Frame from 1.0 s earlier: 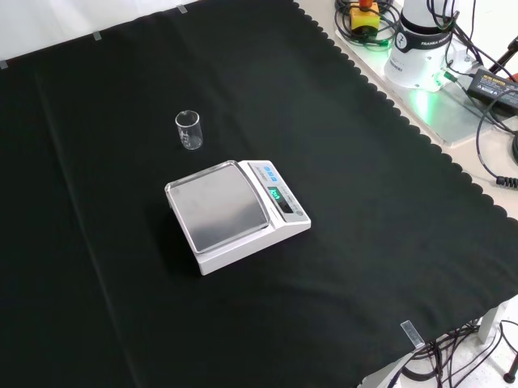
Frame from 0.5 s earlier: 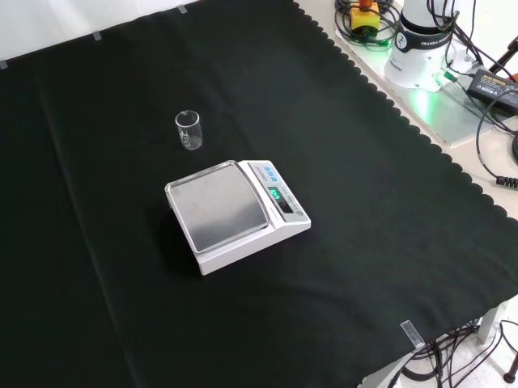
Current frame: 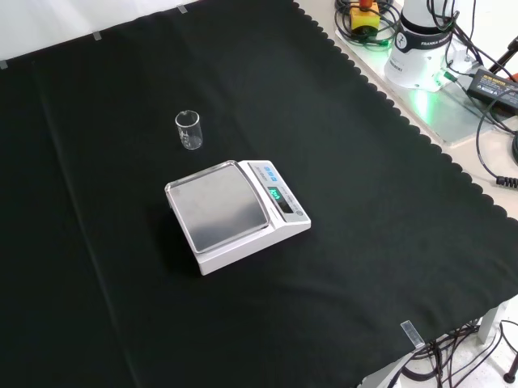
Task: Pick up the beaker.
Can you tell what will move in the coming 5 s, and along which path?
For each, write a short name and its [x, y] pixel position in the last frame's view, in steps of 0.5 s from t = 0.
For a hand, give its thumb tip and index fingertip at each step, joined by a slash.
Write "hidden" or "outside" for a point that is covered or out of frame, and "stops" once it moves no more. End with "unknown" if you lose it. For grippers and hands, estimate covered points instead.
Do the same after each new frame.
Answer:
white robot hand: outside outside outside [205, 30]/[137, 16] [188, 79]/[121, 74] [185, 106]/[121, 103] [197, 116]/[137, 116] [206, 129]/[146, 133] [210, 135]/[158, 141] [210, 132]/[170, 137] [213, 130]/[180, 133]

